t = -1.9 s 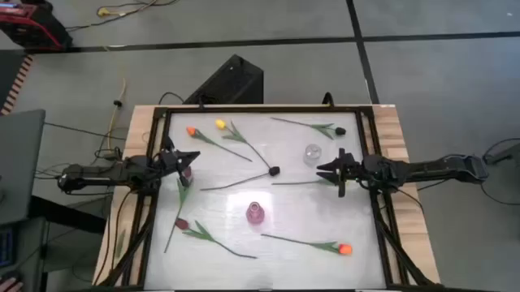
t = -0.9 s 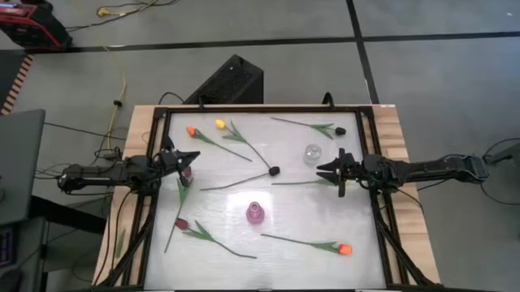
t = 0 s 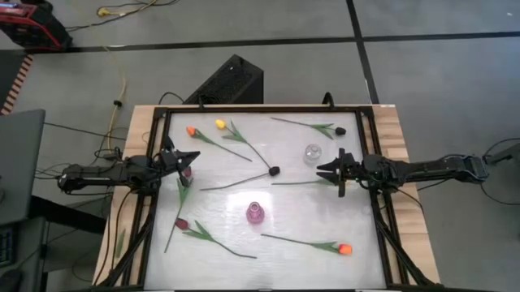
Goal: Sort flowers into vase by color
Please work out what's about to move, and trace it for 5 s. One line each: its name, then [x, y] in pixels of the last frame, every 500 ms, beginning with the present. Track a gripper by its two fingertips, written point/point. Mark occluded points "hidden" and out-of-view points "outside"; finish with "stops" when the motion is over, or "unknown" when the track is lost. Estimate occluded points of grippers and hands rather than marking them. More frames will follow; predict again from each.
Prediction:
black tulip with leaves: [315, 127] [315, 127] [315, 127] [315, 127] [315, 127] [315, 127] [315, 127] [314, 127] [307, 122] [300, 118] [288, 119]
robot's right gripper: [316, 174]/[317, 168] [316, 174]/[317, 168] [316, 173]/[317, 167] [318, 167]/[319, 160] [332, 148]/[332, 142] [300, 143]/[303, 137] [307, 111]/[312, 108] [305, 123]/[309, 117] [312, 131]/[315, 125] [306, 128]/[307, 128] [287, 115]/[287, 115]

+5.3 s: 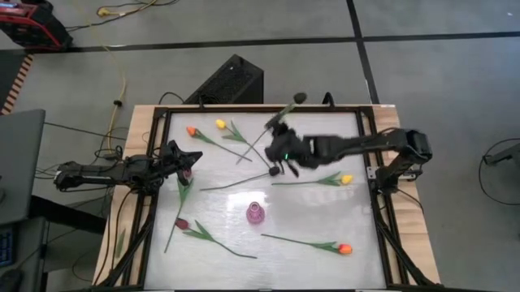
black tulip with leaves: [275, 122] [268, 154] [272, 155] [273, 152] [272, 152] [270, 156] [268, 165] [266, 174] [264, 183] [262, 191] [263, 191]
robot's right gripper: [272, 124]/[272, 124] [264, 159]/[264, 159] [269, 164]/[269, 164] [269, 157]/[269, 157] [269, 159]/[269, 159] [267, 162]/[266, 162] [266, 172]/[264, 173] [263, 183]/[261, 183] [263, 190]/[258, 188] [265, 220]/[261, 208] [295, 236]/[290, 220]

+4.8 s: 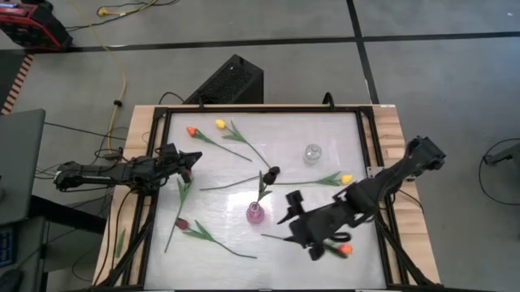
black tulip with bare stem: [245, 179] [245, 179] [245, 179] [245, 179] [245, 179] [245, 179] [245, 181] [246, 182] [250, 161] [225, 156] [211, 178]
robot's left gripper: [202, 153]/[202, 153] [203, 154]/[203, 154] [211, 159]/[212, 162] [232, 164]/[234, 170] [241, 175]/[242, 181] [244, 165]/[246, 171] [242, 178]/[243, 185] [241, 185]/[241, 185] [245, 164]/[245, 164] [216, 164]/[216, 164] [208, 183]/[208, 183]
robot's right gripper: [285, 241]/[279, 225] [297, 206]/[298, 191] [286, 183]/[290, 171] [283, 186]/[286, 173] [285, 188]/[288, 176] [285, 189]/[288, 177] [286, 190]/[289, 177] [286, 190]/[289, 178] [287, 194]/[289, 182] [284, 198]/[286, 185] [289, 228]/[282, 212]

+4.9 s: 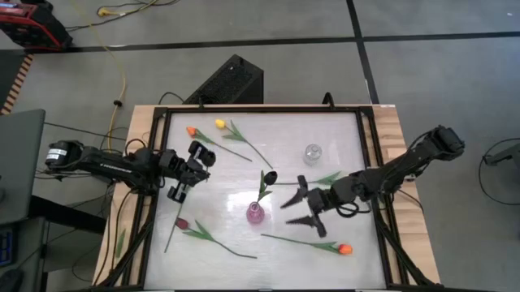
black tulip with bare stem: [206, 170] [230, 204] [250, 211] [262, 216] [269, 210] [277, 197] [273, 189] [272, 187] [270, 186] [267, 201] [268, 205]
robot's left gripper: [208, 176]/[208, 176] [233, 203]/[233, 203] [251, 214]/[251, 214] [253, 212]/[253, 212] [254, 204]/[251, 209] [241, 185]/[240, 193] [240, 185]/[239, 193] [240, 185]/[239, 193] [240, 185]/[238, 193] [240, 181]/[239, 189] [231, 180]/[230, 188]
robot's right gripper: [286, 223]/[281, 208] [286, 227]/[281, 209] [258, 224]/[256, 207] [254, 220]/[253, 212] [264, 217]/[263, 216] [271, 193]/[270, 191] [271, 189]/[271, 187] [266, 186]/[266, 185] [265, 186]/[265, 181] [273, 198]/[271, 184] [284, 204]/[281, 188]

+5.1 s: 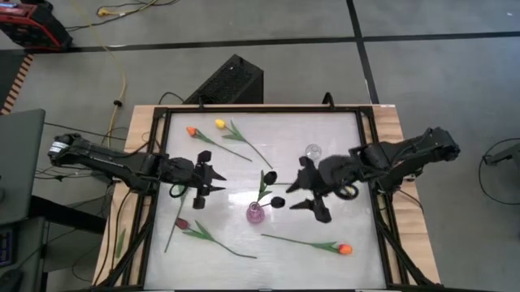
dark red tulip: [180, 204] [180, 204] [180, 204] [184, 203] [189, 201] [195, 198] [193, 197] [193, 197] [191, 195] [191, 195] [199, 186]
dark red tulip: [210, 238] [210, 238] [210, 238] [213, 238] [217, 238] stops
robot's left gripper: [225, 180]/[225, 187] [203, 180]/[206, 185] [184, 193]/[188, 197] [181, 201]/[186, 205] [182, 204]/[187, 207] [194, 197]/[194, 197] [207, 180]/[207, 180] [199, 193]/[201, 194] [194, 195]/[200, 199] [187, 194]/[193, 198] [186, 195]/[190, 198]
robot's right gripper: [289, 209]/[286, 193] [293, 214]/[292, 198] [293, 219]/[292, 205] [298, 223]/[295, 209] [310, 229]/[305, 215] [316, 239]/[310, 226] [311, 234]/[306, 220] [308, 233]/[303, 220] [306, 233]/[301, 219] stops

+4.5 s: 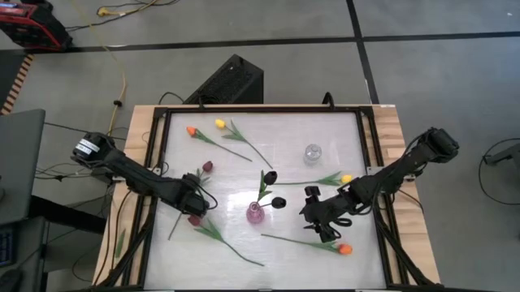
dark red tulip: [191, 195] [199, 186] [207, 176] [216, 172] [226, 172] [236, 172] [243, 178] [249, 188] [248, 189] stops
robot's left gripper: [187, 194]/[193, 198] [186, 195]/[190, 198] [203, 185]/[203, 185] [226, 165]/[226, 165] [234, 185]/[234, 185] [244, 177]/[244, 177] [248, 182]/[248, 182] [253, 190]/[253, 191] [248, 193]/[250, 201] [228, 207]/[228, 215] [227, 223]/[226, 232]

